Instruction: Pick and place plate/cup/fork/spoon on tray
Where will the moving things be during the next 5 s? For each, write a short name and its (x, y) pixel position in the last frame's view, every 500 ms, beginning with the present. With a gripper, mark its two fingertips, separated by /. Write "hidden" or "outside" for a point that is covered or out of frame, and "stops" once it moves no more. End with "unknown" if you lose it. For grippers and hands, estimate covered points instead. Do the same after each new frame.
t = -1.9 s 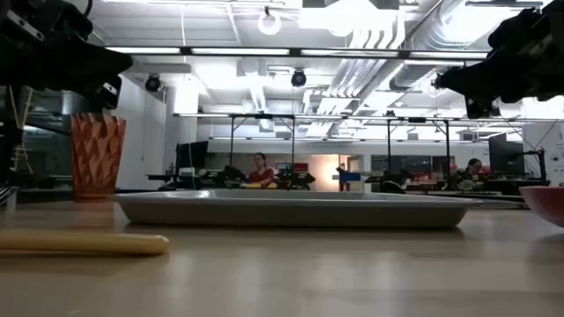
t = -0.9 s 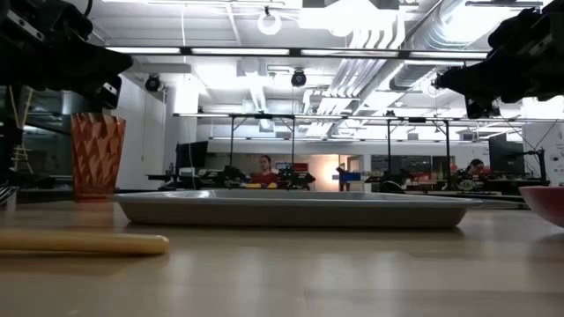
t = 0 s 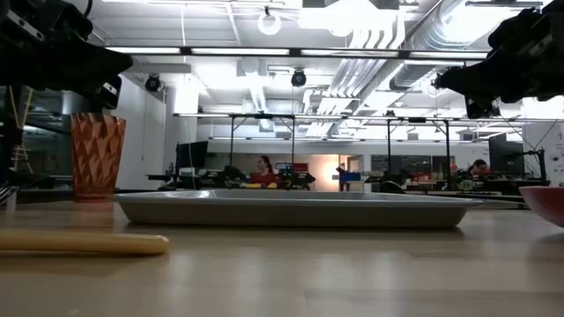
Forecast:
pink plate: (548, 205) (548, 205) (548, 205) (548, 205) (548, 205) (548, 205) (547, 205) (545, 205) (446, 181) (347, 157) (286, 154)
robot's right gripper: (440, 81)/(440, 81) (440, 81)/(440, 81) (440, 81)/(440, 81) (437, 47)/(437, 47) (429, 45)/(425, 61) (550, 135)/(539, 151) outside/(553, 200) outside outside (363, 99)/(363, 99) (343, 175)/(343, 175)

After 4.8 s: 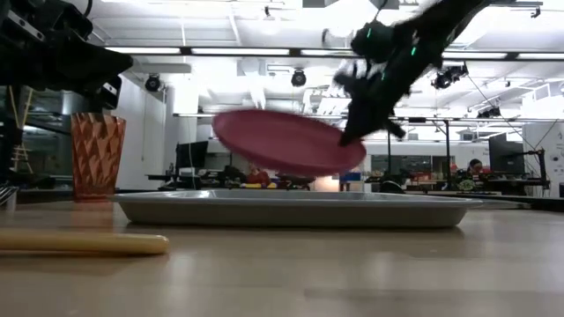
pink plate: (288, 143) (283, 171) (283, 181) (283, 187) stops
robot's left gripper: (128, 61)/(128, 61) (128, 61)/(128, 61) (128, 61)/(128, 61) (129, 61)/(128, 61) (128, 61)/(128, 61) (128, 61)/(128, 61) (129, 60)/(129, 60) (130, 51)/(130, 51) (131, 52)/(131, 52) (140, 49)/(140, 49) (147, 65)/(155, 60)
robot's right gripper: (341, 148)/(341, 148) (335, 182)/(335, 182) (334, 181)/(342, 186) (348, 151)/(357, 156) (369, 108)/(373, 121) (379, 56)/(377, 70) stops

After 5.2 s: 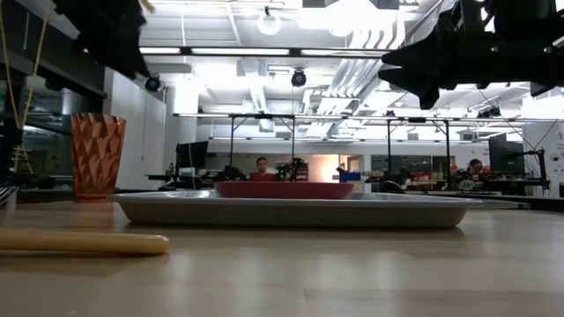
faceted copper-coloured cup: (97, 156) (97, 156) (97, 156) (97, 156) (98, 154) (101, 150) (103, 145) (147, 111) (173, 107) (179, 112) (183, 120)
robot's left gripper: (133, 81)/(146, 80) (102, 105)/(116, 110) (105, 116)/(119, 118) (103, 133)/(116, 135) (100, 145)/(112, 147) (100, 153)/(109, 155) (107, 148)/(108, 148) (168, 91)/(168, 91) (171, 95)/(171, 95) (166, 104)/(165, 104) (158, 100)/(157, 99)
robot's right gripper: (381, 59)/(378, 74) (381, 64)/(378, 78) (382, 65)/(378, 79) (382, 66)/(378, 80) (382, 66)/(378, 80) (382, 66)/(378, 80) (382, 66)/(378, 80) (382, 66)/(378, 80) (382, 66)/(378, 80) (382, 74)/(379, 87) (382, 76)/(379, 89)

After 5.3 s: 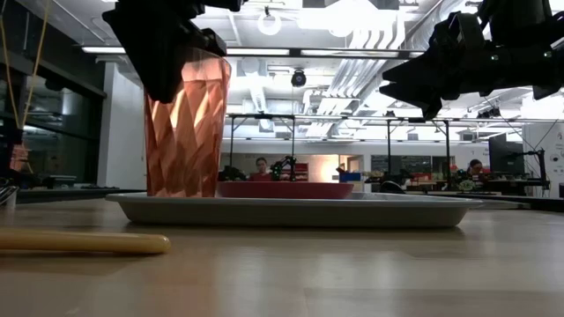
spoon with yellow handle: (72, 241) (72, 241) (72, 241) (72, 241) (72, 241) (72, 241) (72, 241) (72, 241) (72, 241) (123, 239) (175, 236)
robot's left gripper: (164, 102)/(158, 99) (170, 105)/(152, 97) (181, 79)/(155, 65) outside outside outside outside outside outside outside (50, 189)/(50, 189)
robot's right gripper: (382, 76)/(379, 89) (382, 76)/(379, 89) (382, 76)/(379, 89) (382, 76)/(379, 89) (382, 78)/(379, 91) (382, 78)/(379, 91) (383, 85)/(380, 97) (383, 87)/(381, 99) (384, 91)/(381, 103) (384, 91)/(381, 103) (385, 96)/(382, 108)

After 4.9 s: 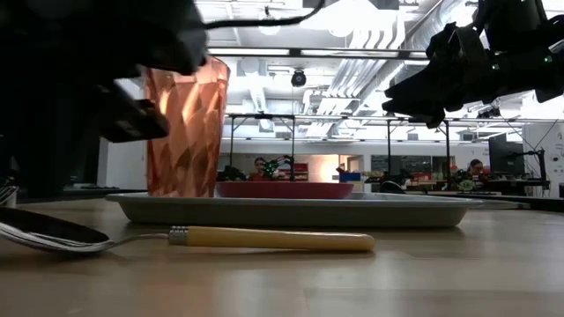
faceted copper-coloured cup: (185, 129) (190, 131) (190, 131) (194, 132) (197, 134) stops
spoon with yellow handle: (175, 236) (175, 236) (175, 236) (242, 235) (310, 234) (377, 233) (377, 233) (392, 228) (444, 207) (395, 205) (345, 203)
robot's left gripper: (38, 193)/(37, 193) outside outside (163, 209)/(163, 209) outside outside outside outside outside stops
robot's right gripper: (384, 94)/(382, 106) (385, 98)/(382, 109) (384, 99)/(382, 110) (385, 95)/(383, 108) (399, 36)/(386, 58) (409, 70)/(388, 100) (433, 224)/(405, 226) (422, 252)/(411, 248) (477, 164)/(472, 165) (379, 165)/(378, 165) (356, 178)/(356, 178)

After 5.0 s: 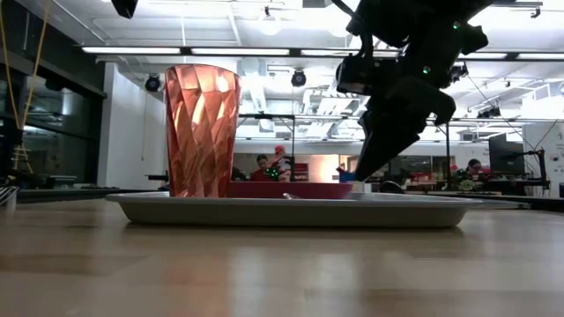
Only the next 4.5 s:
faceted copper-coloured cup: (201, 135) (201, 135) (201, 135) (208, 135) (228, 138) (241, 138) stops
spoon with yellow handle: (345, 203) (347, 203) (351, 205) (356, 206) (365, 205) (368, 205) (365, 205) (363, 205) (360, 205) (355, 205)
grey rectangular tray: (294, 209) (294, 209) (295, 209) (301, 209) (317, 208) (329, 207) stops
robot's right gripper: (356, 178)/(356, 178) (357, 179)/(358, 183) (366, 192)/(366, 193) (388, 218)/(388, 219) (408, 214)/(408, 214) (410, 206)/(410, 206) (384, 196)/(384, 196) (332, 182)/(332, 182) (312, 200)/(312, 200) (310, 200)/(310, 200)

